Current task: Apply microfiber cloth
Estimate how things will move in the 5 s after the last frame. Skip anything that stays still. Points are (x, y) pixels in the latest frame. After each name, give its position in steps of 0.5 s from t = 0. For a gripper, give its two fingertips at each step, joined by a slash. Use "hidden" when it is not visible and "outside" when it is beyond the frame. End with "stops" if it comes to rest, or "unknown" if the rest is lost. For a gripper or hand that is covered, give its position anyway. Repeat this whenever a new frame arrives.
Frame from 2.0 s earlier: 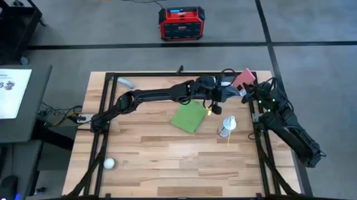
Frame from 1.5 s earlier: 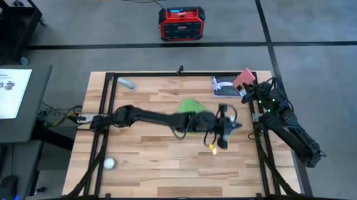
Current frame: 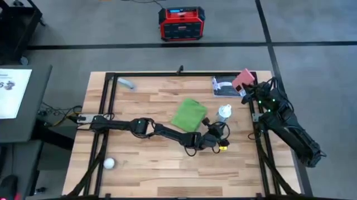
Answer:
spray can with yellow straw: (223, 116) (215, 103) (214, 100) (213, 98) (203, 95) stops
left gripper: (225, 123)/(224, 122) (218, 115)/(217, 114) (230, 116)/(229, 114) (220, 102)/(219, 102) (206, 102)/(204, 102) (218, 123)/(217, 124) (236, 152)/(236, 154) (222, 162)/(222, 163) (226, 165)/(226, 167) (199, 149)/(199, 150) (189, 129)/(189, 130)

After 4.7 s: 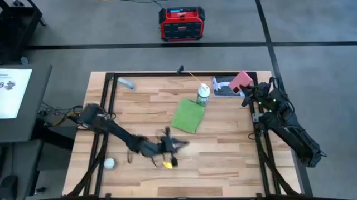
spray can with yellow straw: (203, 95) (203, 95) (203, 95) (203, 95) (203, 95) (203, 95) (203, 95) (203, 96) (205, 100) (206, 104) (208, 107)
flat pink device: (240, 82) (238, 85) (235, 88) (232, 90) stops
left gripper: (189, 142)/(189, 144) (189, 120)/(189, 121) (189, 97)/(189, 99) (190, 89)/(190, 90) (191, 87)/(191, 89) (193, 75)/(193, 76) (195, 76)/(195, 78) (197, 78)/(196, 79) (196, 77)/(195, 78) (195, 76)/(194, 77) (193, 73)/(192, 74)
right gripper: (240, 86)/(242, 87) (237, 89)/(239, 90) (234, 92)/(236, 93) (232, 93)/(234, 94) (230, 93)/(232, 95) (229, 92)/(231, 93) stops

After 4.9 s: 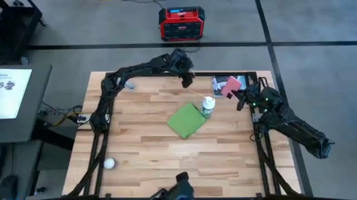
green microfiber cloth: (186, 120) (186, 120) (186, 120) (186, 120) (186, 120) (180, 122) (168, 126) (157, 130) stops
spray can with yellow straw: (208, 107) (208, 107) (207, 107) (207, 107) (207, 107) (197, 108) (183, 109) (168, 110) stops
flat pink device: (231, 88) (231, 89) (230, 92) (225, 98) (220, 104) (211, 107) (198, 108) (186, 108) (202, 100) (207, 103) (206, 108)
left gripper: (195, 75)/(194, 77) (187, 64)/(187, 65) (184, 64)/(184, 66) (188, 83)/(188, 85) (191, 102)/(191, 104) (188, 111)/(188, 113) (180, 113)/(180, 115) (172, 116)/(172, 118) (156, 95)/(158, 96) (146, 94)/(147, 95) (146, 100)/(146, 101)
right gripper: (231, 91)/(234, 92) (231, 92)/(234, 93) (230, 95)/(232, 95) (225, 100)/(227, 101) (220, 106)/(222, 106) (211, 108)/(213, 108) (199, 109)/(201, 108) (187, 109)/(189, 108) (201, 103)/(204, 102) (207, 107)/(210, 106) (207, 113)/(209, 112)

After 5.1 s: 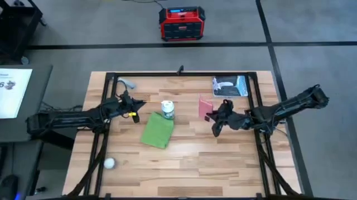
green microfiber cloth: (157, 130) (157, 130) (157, 130) (157, 132) (157, 134) (157, 137) stops
spray can with yellow straw: (168, 110) (168, 110) (168, 110) (169, 113) (170, 116) (172, 119) (173, 121) (178, 128) (179, 127) (184, 124) (189, 119)
flat pink device: (206, 109) (206, 110) (206, 110) (207, 111) (208, 112) (209, 113) (209, 112) (210, 112) (212, 112) stops
left gripper: (146, 101)/(146, 103) (153, 101)/(153, 103) (162, 102)/(162, 104) (164, 106)/(164, 108) (163, 111)/(163, 113) (162, 116)/(162, 117) (167, 116)/(167, 118) (171, 128)/(171, 130) (175, 138)/(174, 140) (187, 133)/(186, 135) (187, 130)/(186, 132)
right gripper: (206, 114)/(209, 113) (206, 114)/(209, 113) (206, 115)/(209, 114) (207, 115)/(210, 114) (209, 116)/(211, 115) (210, 117)/(212, 115) (210, 116)/(212, 114) (210, 115)/(213, 114) (213, 115)/(215, 113) stops

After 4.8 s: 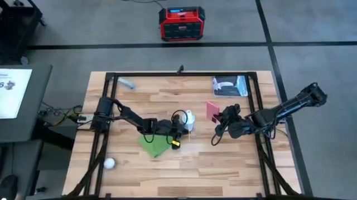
flat pink device: (213, 112) (216, 112) (213, 124) (204, 133) (193, 141) (187, 141) (184, 145) (183, 154) (182, 157) (181, 159) (182, 161)
left gripper: (190, 131)/(189, 133) (182, 128)/(182, 129) (175, 107)/(175, 109) (176, 100)/(176, 101) (179, 95)/(179, 97) (181, 99)/(180, 101) (178, 100)/(177, 102) (178, 105)/(176, 107) (184, 110)/(182, 112) (186, 112)/(184, 113) (187, 112)/(186, 114)
right gripper: (214, 116)/(216, 114) (216, 115)/(219, 113) (213, 127)/(215, 126) (205, 136)/(207, 134) (195, 144)/(197, 142) (189, 145)/(191, 143) (186, 148)/(187, 146) (185, 157)/(187, 155) (184, 160)/(185, 158) (183, 162)/(185, 159) (184, 163)/(185, 161)

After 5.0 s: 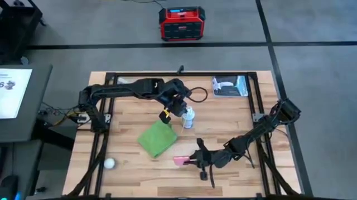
flat pink device: (182, 161) (182, 162) (182, 162) (182, 162) (183, 163) (183, 163) (183, 163) (184, 164) (186, 162) (192, 157) (196, 152)
left gripper: (187, 112)/(186, 114) (189, 115)/(187, 117) (190, 113)/(188, 116) (189, 115)/(187, 117) (189, 114)/(186, 116) (191, 113)/(189, 116) (190, 112)/(188, 114) (188, 110)/(187, 112) (182, 113)/(181, 115) (170, 125)/(169, 127) (161, 134)/(160, 137)
right gripper: (184, 163)/(185, 161) (185, 164)/(186, 162) (185, 164)/(186, 162) (185, 164)/(186, 162) (185, 165)/(186, 162) (185, 165)/(186, 162) (186, 166)/(187, 163) (186, 166)/(187, 163) (188, 165)/(189, 162) (193, 160)/(194, 157) (196, 156)/(198, 153)

